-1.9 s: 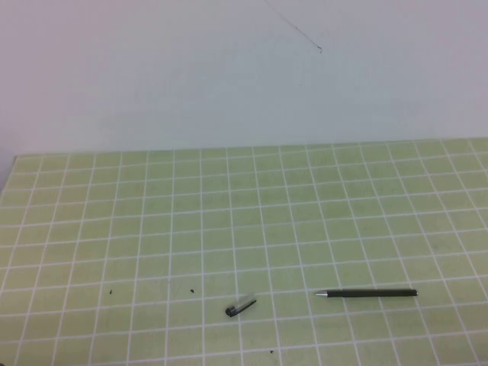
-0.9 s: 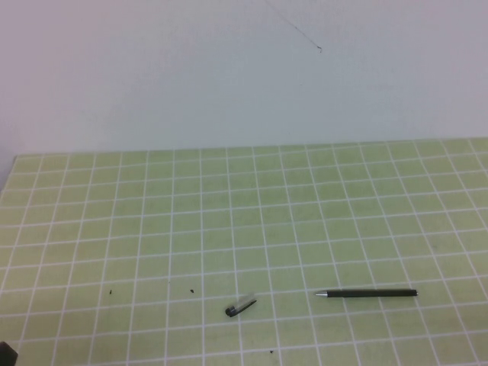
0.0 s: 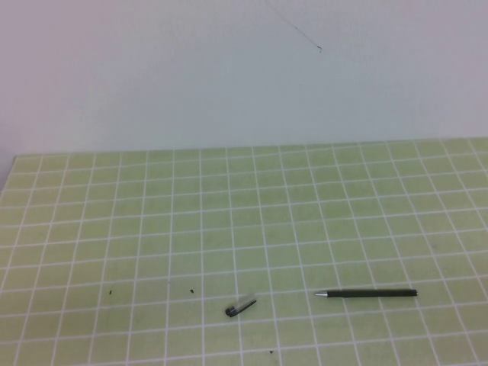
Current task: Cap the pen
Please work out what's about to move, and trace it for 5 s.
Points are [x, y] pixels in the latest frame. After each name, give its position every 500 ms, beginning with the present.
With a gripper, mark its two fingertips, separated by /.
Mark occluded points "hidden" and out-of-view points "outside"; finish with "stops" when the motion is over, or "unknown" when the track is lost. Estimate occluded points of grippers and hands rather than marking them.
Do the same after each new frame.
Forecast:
clear and black pen cap: [240, 306] [240, 306] [240, 306] [240, 306] [240, 306] [240, 306] [240, 306] hidden hidden [244, 295] [242, 271]
robot's left gripper: outside outside outside [38, 260]/[38, 260] [122, 263]/[122, 263] [169, 269]/[175, 282] [213, 272]/[221, 295] [235, 298]/[242, 319] [242, 311]/[247, 324] [244, 294]/[245, 299] [242, 266]/[243, 271]
robot's right gripper: outside outside outside outside outside outside outside outside outside outside [479, 265]/[479, 265]

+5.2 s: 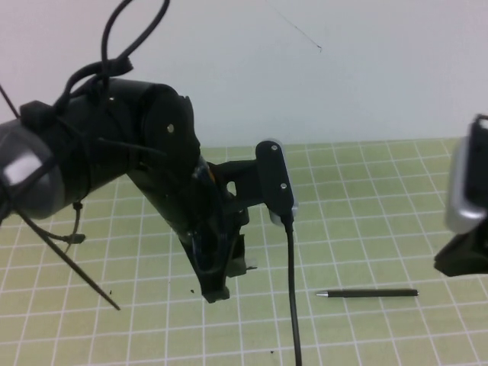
clear and black pen cap: [239, 265] [230, 278] [224, 278] [221, 279] [222, 281] [223, 283] [226, 278] [229, 271] [230, 264] [204, 262] [198, 228]
black pen: [368, 294] [368, 294] [368, 294] [368, 294] [368, 294] [369, 294] hidden hidden [311, 240] [304, 241] [322, 213]
robot's left gripper: [236, 265]/[236, 271] [224, 277]/[225, 283] [216, 275]/[216, 278] [215, 276]/[216, 282] [219, 277]/[220, 282] [218, 280]/[219, 286] [210, 286]/[210, 292] [224, 273]/[225, 279] [226, 266]/[227, 272] [196, 259]/[198, 265] [193, 233]/[195, 238]
robot's right gripper: [443, 268]/[443, 268] [390, 261]/[391, 261] [385, 275]/[384, 263] [379, 288]/[378, 274] [377, 294]/[375, 276] [380, 299]/[379, 294] [350, 248]/[348, 243] [334, 237]/[333, 231] [324, 237]/[323, 230] [317, 231]/[315, 226] [336, 204]/[335, 199]

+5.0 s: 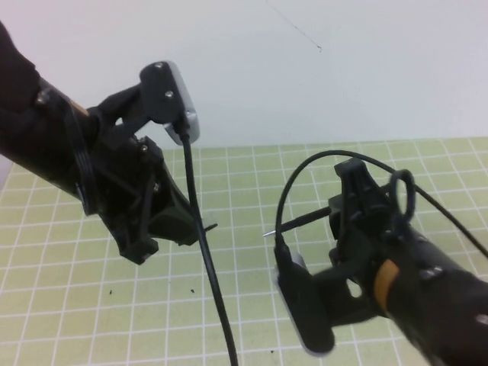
clear and black pen cap: [198, 228] [229, 225] [231, 224] [234, 229] [237, 239] [240, 250] [241, 252] [241, 251] [241, 247] [230, 258] [189, 312]
black pen: [322, 213] [315, 189] [312, 190] [312, 189] [316, 187] [321, 184] [316, 188] [305, 199] [296, 207] [279, 225] [239, 273]
robot's left gripper: [193, 233]/[195, 238] [216, 228]/[218, 232] [219, 231]/[221, 236] [230, 240]/[232, 245] [223, 256]/[225, 261] [228, 255]/[229, 261] [228, 255]/[230, 261] [231, 254]/[234, 259] [243, 240]/[246, 244] [239, 253]/[241, 257] [265, 226]/[265, 226]
robot's right gripper: [336, 204]/[335, 199] [333, 176]/[330, 171] [332, 176]/[330, 171] [320, 183]/[318, 178] [330, 174]/[327, 169] [329, 172]/[326, 168] [325, 175]/[322, 171] [310, 190]/[307, 186] [300, 202]/[297, 198] [283, 221]/[279, 217] [250, 260]/[246, 256]

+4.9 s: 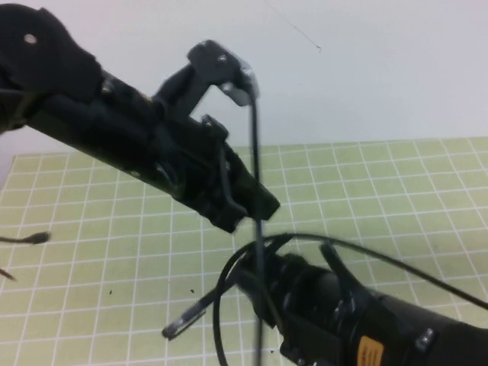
clear and black pen cap: [184, 321] [209, 278] [284, 223] [308, 229] [305, 273] [310, 295] [309, 300] stops
black pen: [234, 280] [261, 245] [325, 234] [342, 265] [334, 311] [341, 330] [342, 333] stops
robot's left gripper: [268, 220]/[269, 221] [222, 200]/[222, 200] [157, 143]/[157, 143] [121, 156]/[121, 156] [96, 230]/[96, 231] [99, 259]/[99, 259] [102, 269]/[102, 269] [149, 270]/[149, 270] [178, 287]/[178, 287] [178, 250]/[179, 250] [180, 261]/[180, 261]
robot's right gripper: [244, 266]/[240, 262] [270, 238]/[267, 234] [421, 173]/[426, 169] [344, 289]/[348, 285] [338, 316]/[342, 314] [338, 339]/[344, 335] [340, 334]/[352, 324] [391, 256]/[394, 252] outside outside outside

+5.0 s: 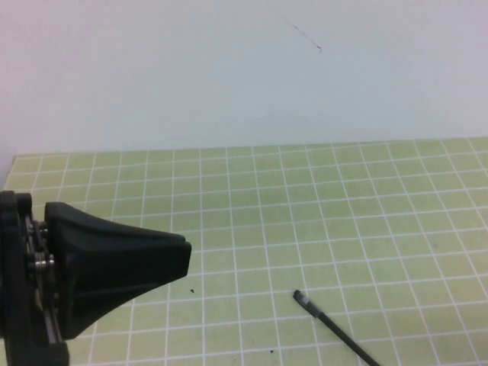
robot's left gripper: [180, 261]/[180, 261] [178, 254]/[178, 254] [155, 197]/[155, 198] outside outside [9, 358]/[9, 358] outside outside stops

